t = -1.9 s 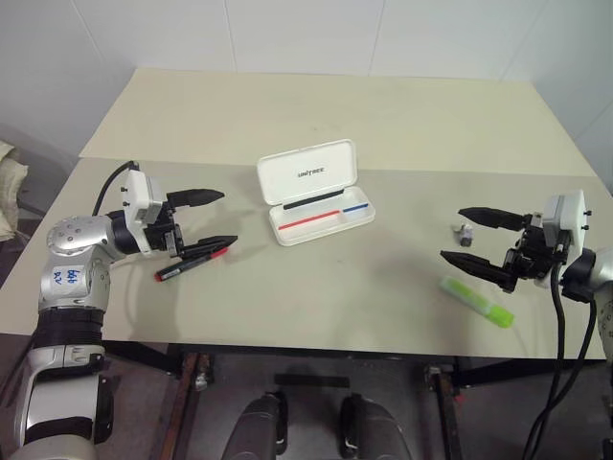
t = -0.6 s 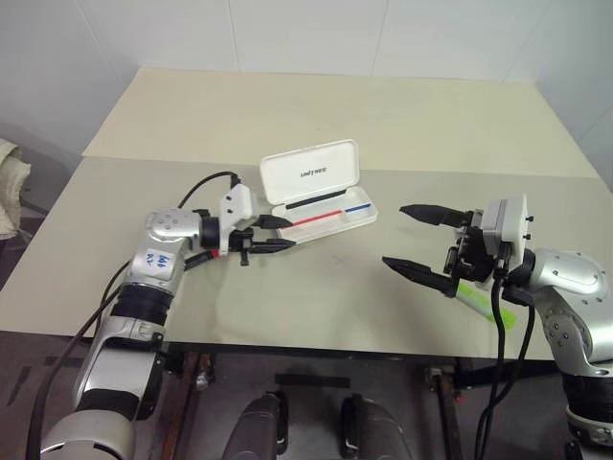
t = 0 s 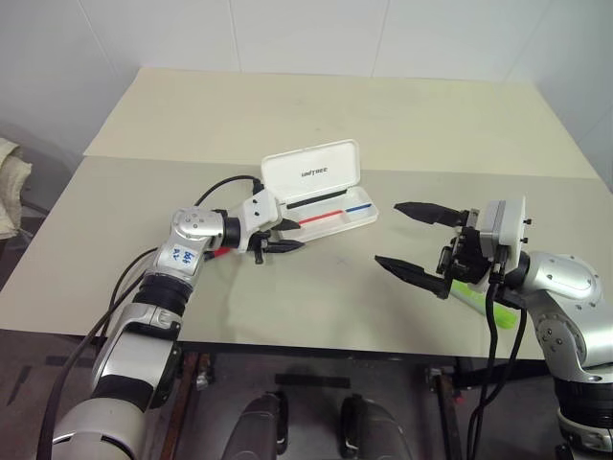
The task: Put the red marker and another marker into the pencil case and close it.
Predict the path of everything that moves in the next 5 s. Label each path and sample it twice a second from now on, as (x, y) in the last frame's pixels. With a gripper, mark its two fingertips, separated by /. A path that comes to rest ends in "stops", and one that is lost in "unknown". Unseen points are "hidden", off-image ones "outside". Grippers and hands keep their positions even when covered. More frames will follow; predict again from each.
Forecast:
white pencil case: (316, 193) (319, 192) (324, 192) (329, 195) (341, 228) (344, 233) (342, 232) (341, 231) (340, 228) (336, 226) (335, 225)
black marker with red cap: (192, 264) (192, 264) (192, 264) (192, 264) hidden hidden hidden hidden hidden (196, 271) (199, 284)
left gripper: (301, 226)/(306, 244) (303, 230)/(306, 247) (303, 235)/(306, 247) (304, 241)/(306, 249) (304, 267)/(305, 277) (317, 272)/(314, 288) (302, 265)/(302, 294) (286, 259)/(289, 300) (274, 262)/(277, 305) (244, 231)/(253, 278) (176, 237)/(194, 275)
right gripper: (394, 206)/(374, 257) (394, 200)/(374, 252) (394, 219)/(381, 272) (395, 229)/(385, 282) (394, 226)/(385, 279) (393, 225)/(383, 278) (385, 225)/(376, 277) (377, 225)/(370, 276) (374, 222)/(368, 274) (370, 226)/(365, 276) (363, 226)/(359, 278)

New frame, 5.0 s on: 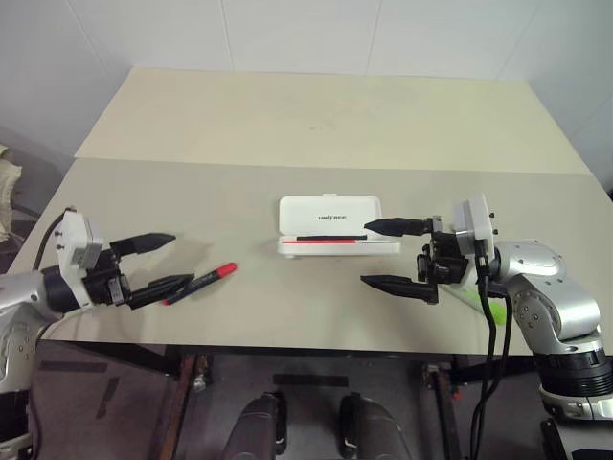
black marker with red cap: (199, 284) (195, 278) (195, 282) (198, 281) (223, 266) (265, 245) (305, 224) (318, 240) (337, 242) stops
left gripper: (176, 237)/(194, 275) (171, 279)/(188, 317) (182, 274)/(198, 309) (193, 276)/(202, 293) (219, 264)/(225, 273) (260, 240)/(265, 252) (300, 219)/(304, 233) (314, 235)/(317, 247) (331, 238)/(335, 249) (339, 235)/(341, 268) (320, 226)/(319, 268)
right gripper: (363, 226)/(359, 278) (363, 227)/(359, 278) (364, 230)/(359, 280) (369, 229)/(362, 280) (375, 227)/(367, 279) (385, 222)/(376, 276) (397, 220)/(385, 275) (397, 219)/(382, 274) (394, 219)/(377, 272) (393, 217)/(376, 270) (424, 230)/(406, 271)

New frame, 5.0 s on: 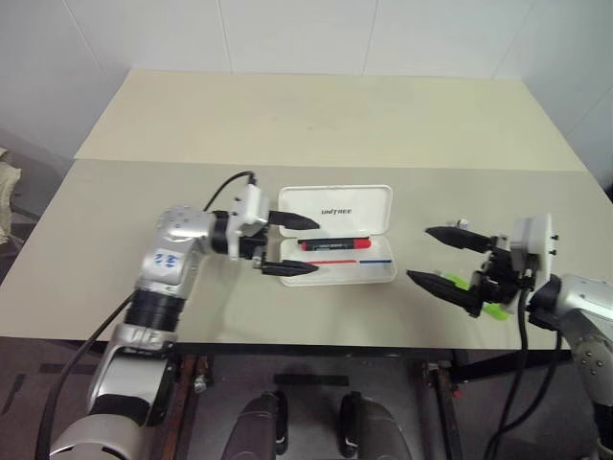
white pencil case: (336, 235) (336, 235) (336, 235) (332, 235) (327, 235) (327, 235) (321, 235) (320, 235) (320, 235) (325, 235) (327, 235)
black marker with red cap: (334, 244) (334, 244) (334, 244) (331, 244) (327, 243) (327, 243) (323, 243) (322, 243) (322, 243) (326, 244) (327, 244)
green highlighter: (473, 294) (473, 294) (473, 294) (466, 293) (419, 239) (328, 260) (307, 267) (304, 268) (304, 270) (309, 271) (310, 271)
small gray and white eraser: (459, 229) (459, 229) (459, 229) (456, 228) (448, 225) (448, 225) (443, 222) (442, 221) hidden (451, 225) (449, 225)
left gripper: (320, 226)/(319, 268) (257, 222)/(255, 265) (227, 222)/(226, 264) (227, 222)/(226, 264) (234, 227)/(232, 269) (239, 234)/(237, 276) (242, 240)/(240, 283) (245, 241)/(243, 284) (247, 240)/(245, 283) (264, 224)/(264, 270) (284, 215)/(285, 263)
right gripper: (424, 230)/(406, 271) (468, 264)/(450, 296) (488, 283)/(470, 312) (481, 292)/(468, 308) (429, 238)/(420, 255) (341, 253)/(338, 273) (320, 257)/(320, 277) (314, 257)/(316, 276) (307, 231)/(312, 268) (383, 199)/(374, 240) (445, 209)/(417, 227)

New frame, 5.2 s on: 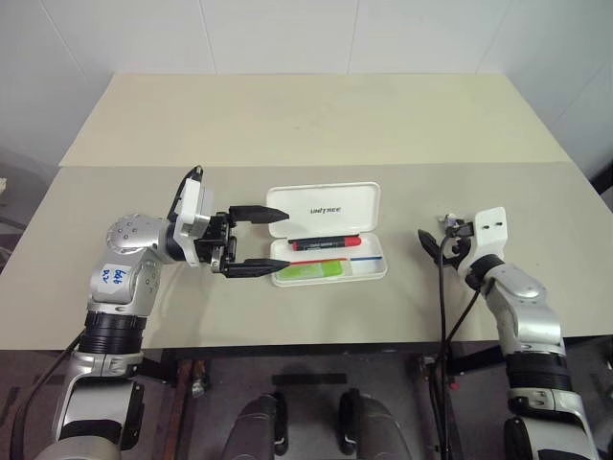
small gray and white eraser: (448, 224) (446, 224) (436, 211) (355, 264) (355, 264) (365, 264) (365, 265) (367, 266) (367, 266) (373, 267) (373, 268)
left gripper: (290, 217)/(291, 264) (292, 213)/(293, 260) (293, 213)/(295, 261) (285, 224)/(286, 270) (281, 229)/(282, 274) (277, 226)/(279, 272) (277, 226)/(279, 271) (260, 226)/(262, 256) (240, 221)/(240, 225) (240, 179)/(242, 183) (269, 192)/(271, 195)
right gripper: (451, 223)/(419, 230) (447, 224)/(436, 230) (440, 210)/(429, 209) (354, 259)/(353, 271) (354, 257)/(352, 268) (364, 258)/(364, 269) (362, 239)/(364, 278) (389, 218)/(384, 263) (419, 205)/(404, 249) stops

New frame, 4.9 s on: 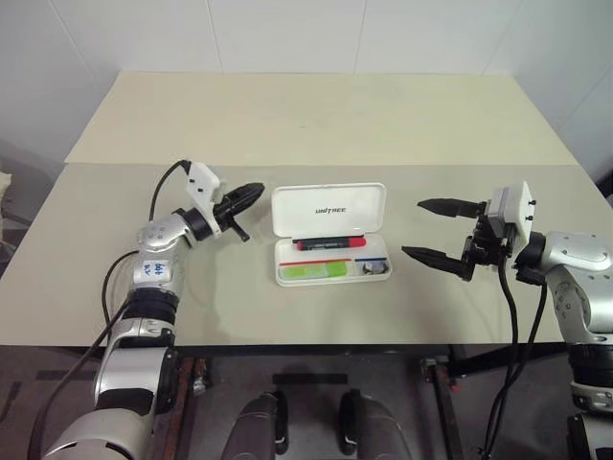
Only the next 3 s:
white pencil case: (331, 235) (337, 248) (340, 259) stops
left gripper: (263, 185)/(265, 189) (292, 218)/(292, 222) (324, 254)/(324, 258) (331, 261)/(331, 265) (334, 265)/(334, 269) (284, 238)/(284, 241) (251, 230)/(262, 262)
right gripper: (417, 203)/(401, 248) (417, 204)/(399, 248) (416, 205)/(397, 248) (413, 208)/(392, 251) (411, 211)/(389, 254) (408, 212)/(389, 254) (417, 219)/(397, 260)

